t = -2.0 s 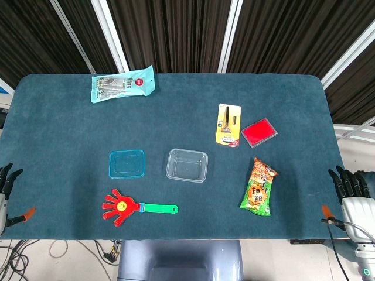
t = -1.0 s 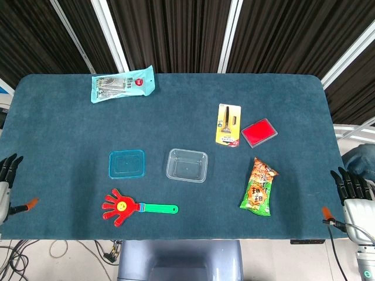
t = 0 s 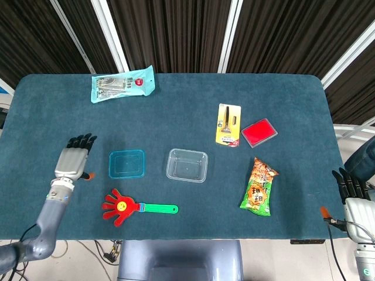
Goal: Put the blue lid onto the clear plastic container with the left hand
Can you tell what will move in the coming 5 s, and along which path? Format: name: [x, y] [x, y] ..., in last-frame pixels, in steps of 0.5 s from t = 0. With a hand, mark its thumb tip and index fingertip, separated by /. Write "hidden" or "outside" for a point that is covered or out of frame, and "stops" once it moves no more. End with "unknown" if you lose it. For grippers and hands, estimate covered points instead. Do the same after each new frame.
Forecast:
blue plastic lid: [127, 164] [127, 164] [127, 164] [127, 164] [127, 164] [127, 164] [128, 163] [128, 163] [127, 161] [134, 152] [160, 156]
left robot hand: [94, 174]/[96, 136] [113, 176]/[117, 139] [118, 181]/[124, 145] [121, 181]/[129, 146] [122, 180]/[131, 146] [122, 180]/[131, 147] [123, 180]/[131, 146] [123, 180]/[132, 148] [122, 177]/[130, 145] [129, 170]/[137, 136] [152, 173]/[163, 138]

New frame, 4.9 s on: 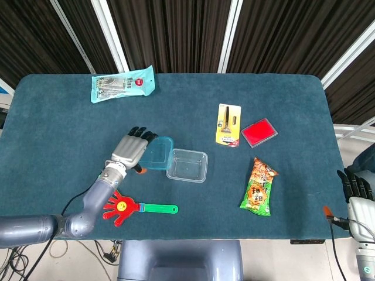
blue plastic lid: [154, 153] [186, 164] stops
left robot hand: [146, 170]/[157, 136] [176, 181]/[189, 147] stops

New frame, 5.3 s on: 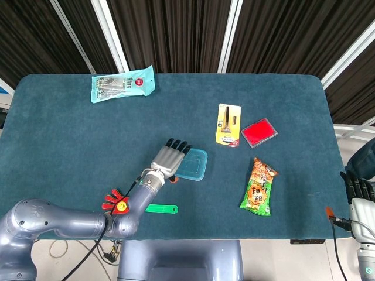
left robot hand: [178, 178]/[191, 146] [180, 181]/[197, 148] [183, 156]/[185, 152] [185, 151]/[186, 149] [193, 155]/[195, 152] [202, 157]/[205, 152] stops

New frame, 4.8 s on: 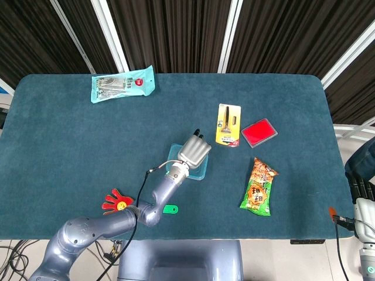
left robot hand: [201, 155]/[206, 154] [200, 155]/[205, 154] [200, 157]/[205, 155] [198, 162]/[206, 157] [195, 170]/[203, 165] [197, 172]/[205, 168] [198, 175]/[206, 171] [199, 176]/[207, 172] [198, 174]/[206, 170] [184, 165]/[192, 156] [119, 156]/[122, 131]

